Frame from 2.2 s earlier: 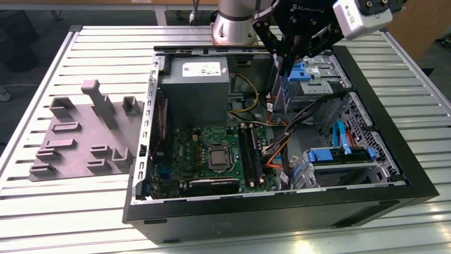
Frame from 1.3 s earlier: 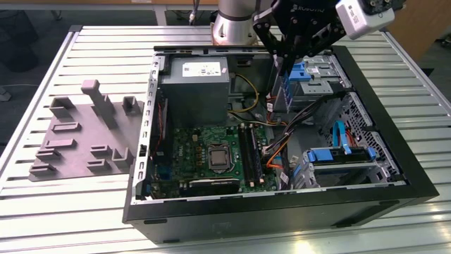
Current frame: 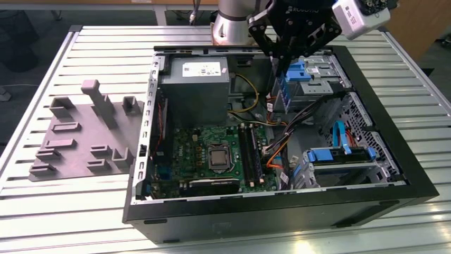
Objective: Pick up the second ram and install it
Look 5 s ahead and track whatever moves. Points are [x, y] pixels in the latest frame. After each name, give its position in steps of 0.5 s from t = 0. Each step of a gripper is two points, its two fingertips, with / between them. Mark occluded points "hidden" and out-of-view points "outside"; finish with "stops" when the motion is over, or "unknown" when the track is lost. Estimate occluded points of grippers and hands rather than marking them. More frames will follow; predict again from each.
blue RAM stick: [280, 85] [280, 85] [279, 86] [278, 87] [277, 88] [277, 89] [276, 91] stops
gripper: [279, 78]/[277, 78] [278, 78]/[275, 79] [277, 79]/[274, 79] [276, 80]/[274, 80] [275, 81]/[273, 81] [275, 82]/[272, 82] [275, 83]/[272, 84] [274, 85]/[271, 85] stops

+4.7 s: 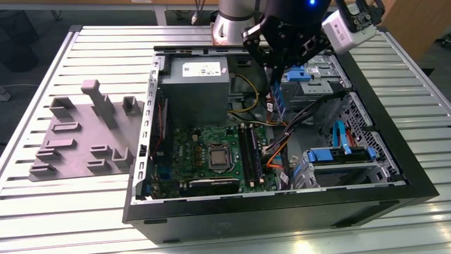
blue RAM stick: [276, 92] [275, 94] [275, 95] [275, 95] [273, 96] [273, 96] [272, 97] [272, 98] [271, 100] [270, 101] [267, 106]
gripper: [273, 86]/[271, 86] [273, 87]/[271, 88] [273, 89]/[270, 89] [272, 90]/[270, 90] [271, 90]/[269, 90] [271, 91]/[269, 91] [271, 91]/[269, 91] [271, 91]/[268, 92] [268, 93]/[266, 93] [267, 95]/[265, 95] [265, 98]/[263, 98]

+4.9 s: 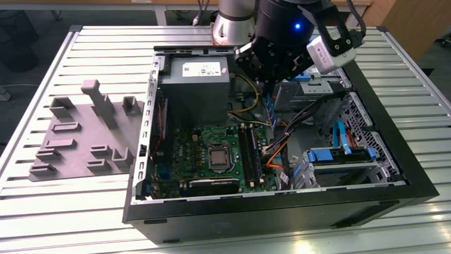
blue RAM stick: [268, 105] [266, 107] [264, 110] [261, 114] [261, 114] [261, 116] [260, 119] [259, 122] [258, 125] [257, 127] [255, 128]
gripper: [266, 98]/[263, 98] [264, 100]/[262, 100] [261, 103]/[259, 103] [260, 105]/[258, 106] [260, 106]/[258, 106] [260, 108]/[258, 108] [259, 111]/[257, 111] [258, 114]/[256, 114] [257, 117]/[255, 117] stops

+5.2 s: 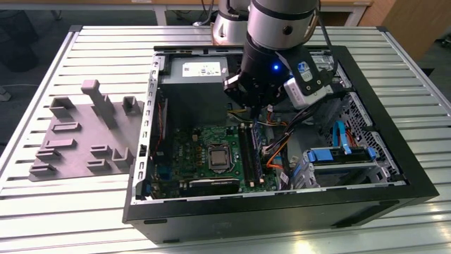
blue RAM stick: [254, 128] [254, 130] [253, 133] [253, 136] [252, 138] [252, 138] [251, 140] [251, 142] [251, 142] [251, 143] [250, 146]
gripper: [254, 120]/[252, 120] [254, 123]/[252, 123] [253, 125]/[251, 126] [253, 128]/[251, 128] [253, 129]/[251, 129] [252, 129]/[250, 129] [251, 132]/[249, 132] [251, 134]/[249, 134] [251, 134]/[249, 134] [250, 135]/[248, 135] [250, 138]/[248, 139]

